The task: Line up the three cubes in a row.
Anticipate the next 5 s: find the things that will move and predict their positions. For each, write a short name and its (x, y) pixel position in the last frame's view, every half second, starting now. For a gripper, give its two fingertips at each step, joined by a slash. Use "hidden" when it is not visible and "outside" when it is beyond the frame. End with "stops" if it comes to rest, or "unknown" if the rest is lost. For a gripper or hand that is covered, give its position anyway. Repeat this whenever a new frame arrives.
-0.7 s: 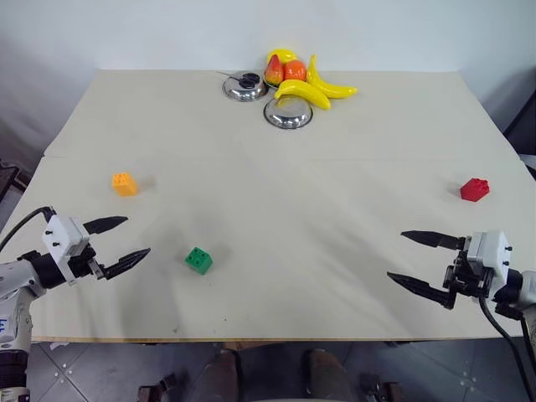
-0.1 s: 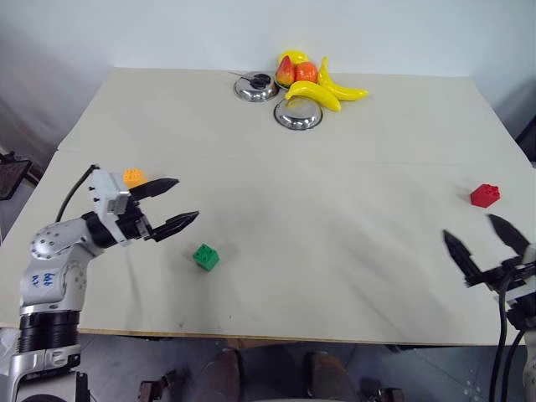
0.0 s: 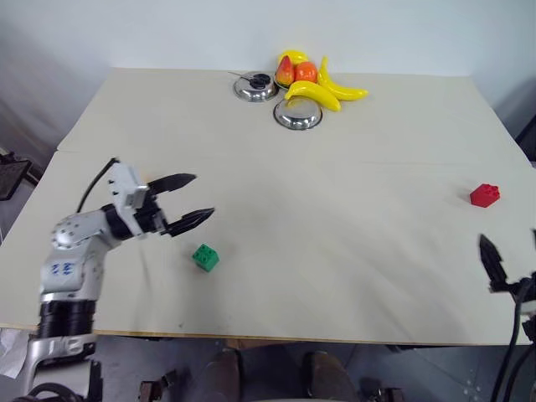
red cube: (485, 196) (480, 192) (476, 189) (475, 189) (417, 165) (363, 217) (357, 232) (357, 231) (359, 231) stops
green cube: (205, 257) (202, 259) (200, 261) (199, 261) (194, 264) (195, 263) (196, 262) (196, 262) (198, 261) (201, 259) (206, 258)
orange cube: hidden hidden (126, 184) (124, 184) (115, 188) (116, 188) (121, 186) (119, 187) (121, 186) stops
left gripper: (197, 176)/(215, 209) (219, 180)/(236, 214) (235, 182)/(251, 218) (231, 178)/(248, 214) (225, 176)/(242, 213) (225, 183)/(240, 219) (226, 188)/(238, 225) (178, 189)/(198, 218) (117, 215)/(144, 235) (116, 254)/(140, 277) (194, 252)/(210, 283)
right gripper: (533, 229)/(481, 234) (517, 205)/(472, 208) (502, 185)/(466, 186) (490, 183)/(466, 182) (427, 156)/(414, 167) (366, 206)/(364, 223) (357, 220)/(360, 238) (371, 203)/(373, 235) (377, 202)/(378, 249) (373, 224)/(376, 274) (383, 228)/(387, 277)

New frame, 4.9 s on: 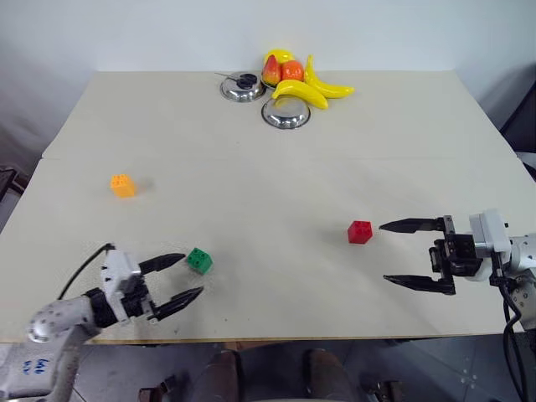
red cube: (360, 232) (367, 234) (372, 236) (368, 235) (370, 235) (369, 235) (364, 234) (366, 234) (363, 234) (364, 234) (368, 235)
green cube: (199, 260) (232, 248) (270, 236) (316, 229) (305, 230) stops
orange cube: (123, 186) (132, 182) (138, 180) (132, 181) (135, 180) (133, 181) (128, 183) (132, 181) (128, 183) (136, 187) (182, 204)
left gripper: (186, 255)/(204, 287) (225, 241)/(237, 266) (268, 227)/(276, 248) (313, 221)/(320, 240) (303, 220)/(309, 241) (282, 212)/(288, 245) (165, 226)/(187, 250) (62, 243)/(103, 245) (99, 181)/(136, 181) (126, 180)/(160, 183) (181, 199)/(197, 212)
right gripper: (379, 227)/(383, 276) (402, 233)/(403, 282) (424, 241)/(423, 290) (440, 252)/(435, 303) (435, 250)/(429, 300) (421, 240)/(416, 290) (389, 217)/(383, 263) (364, 216)/(358, 265) (365, 219)/(360, 267) (369, 222)/(362, 270) (384, 230)/(374, 277)

